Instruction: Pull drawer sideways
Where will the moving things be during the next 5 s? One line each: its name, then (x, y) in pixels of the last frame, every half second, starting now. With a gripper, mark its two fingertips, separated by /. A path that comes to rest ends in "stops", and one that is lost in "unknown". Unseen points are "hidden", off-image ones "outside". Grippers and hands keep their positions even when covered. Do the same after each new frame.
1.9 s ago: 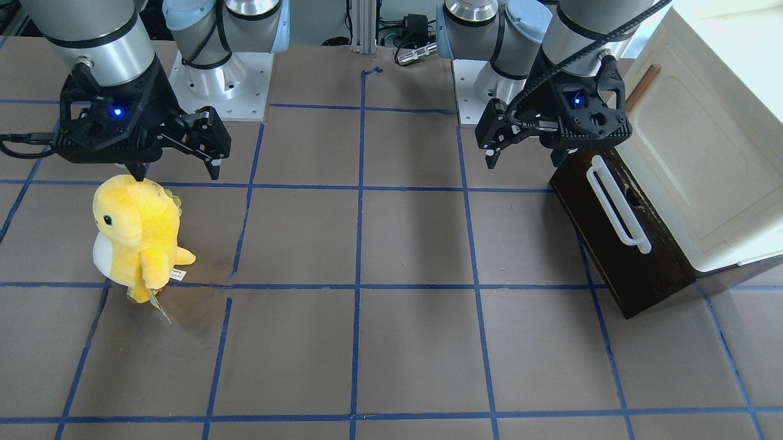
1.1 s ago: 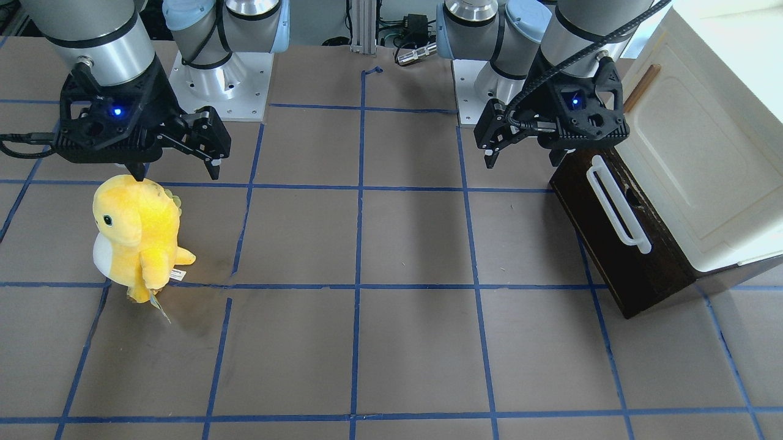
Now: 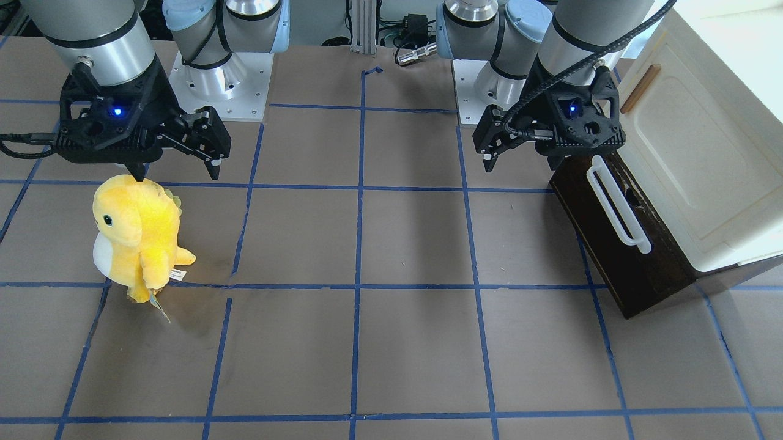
right gripper: (488, 171)/(553, 170) (505, 182)/(557, 180) (522, 193)/(561, 191) (575, 196)/(585, 189) (607, 199)/(605, 189) (618, 203)/(615, 193) (624, 208)/(620, 198) (627, 211)/(623, 202) (625, 211)/(621, 202) stops

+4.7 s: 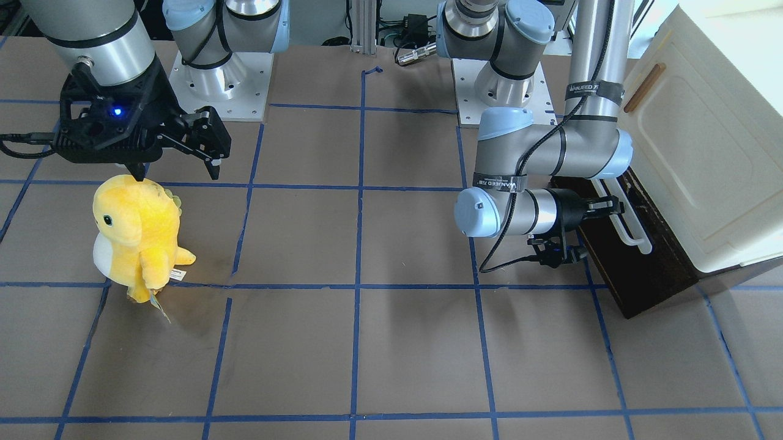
dark brown drawer with white handle: (634, 226) (633, 226) (631, 226) (631, 226) (629, 226) (628, 225) (626, 224) (624, 223) (621, 222) stops
right gripper: (621, 210)/(618, 202) (617, 212)/(613, 204) (613, 214)/(609, 205) (613, 215)/(609, 207) (611, 217)/(607, 208) (605, 217)/(601, 208) (599, 217)/(595, 209) (592, 218)/(588, 209) (585, 218)/(581, 209) (581, 218)/(577, 209) (577, 218)/(573, 209)

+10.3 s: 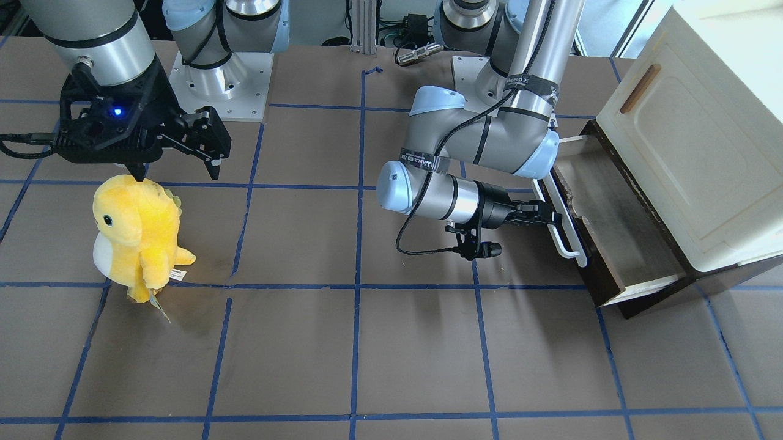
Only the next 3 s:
right gripper: (560, 219)/(557, 209) (560, 219)/(557, 209) (565, 220)/(560, 208) (568, 220)/(564, 206) (551, 207)/(565, 198) (535, 195)/(565, 190) (526, 188)/(565, 186)

